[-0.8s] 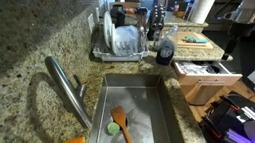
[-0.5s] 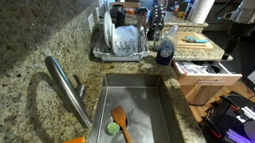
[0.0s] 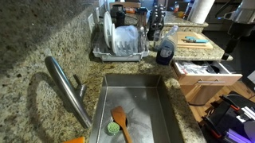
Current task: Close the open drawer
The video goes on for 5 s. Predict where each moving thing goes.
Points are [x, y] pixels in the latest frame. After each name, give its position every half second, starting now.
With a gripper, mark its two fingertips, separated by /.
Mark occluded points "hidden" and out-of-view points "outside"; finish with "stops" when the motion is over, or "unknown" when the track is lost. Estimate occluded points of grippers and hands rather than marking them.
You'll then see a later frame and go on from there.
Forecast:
robot gripper: [224, 60]/[226, 57] [224, 60]/[226, 57] [216, 58]/[219, 55] [208, 60]/[215, 57] [209, 65]/[219, 62] [220, 73]/[232, 66] [220, 76]/[232, 68] [221, 82]/[233, 74] [218, 85]/[232, 79] [209, 85]/[224, 81] [202, 79]/[215, 76]

